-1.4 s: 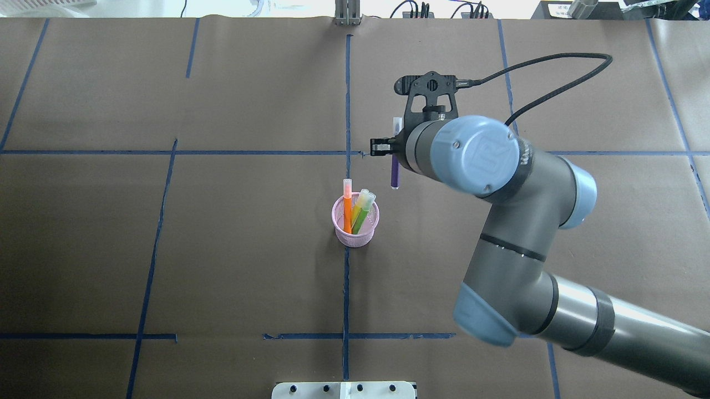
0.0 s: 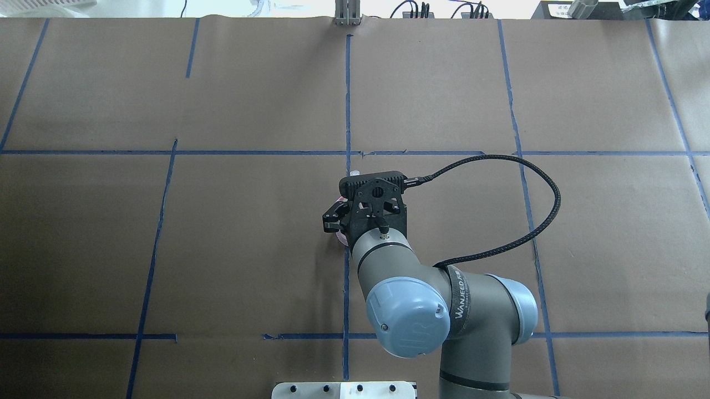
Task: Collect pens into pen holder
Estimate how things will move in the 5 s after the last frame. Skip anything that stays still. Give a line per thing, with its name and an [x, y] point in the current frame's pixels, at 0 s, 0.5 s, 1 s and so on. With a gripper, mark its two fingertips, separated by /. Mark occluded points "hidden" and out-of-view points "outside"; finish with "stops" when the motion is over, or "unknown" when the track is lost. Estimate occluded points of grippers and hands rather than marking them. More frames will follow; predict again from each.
robot's right gripper: [351, 196]/[360, 195] [351, 201]/[359, 200] [346, 200]/[356, 199] [333, 190]/[373, 185] [366, 167]/[412, 162] [452, 142]/[497, 136] [598, 110]/[642, 99] outside outside outside outside

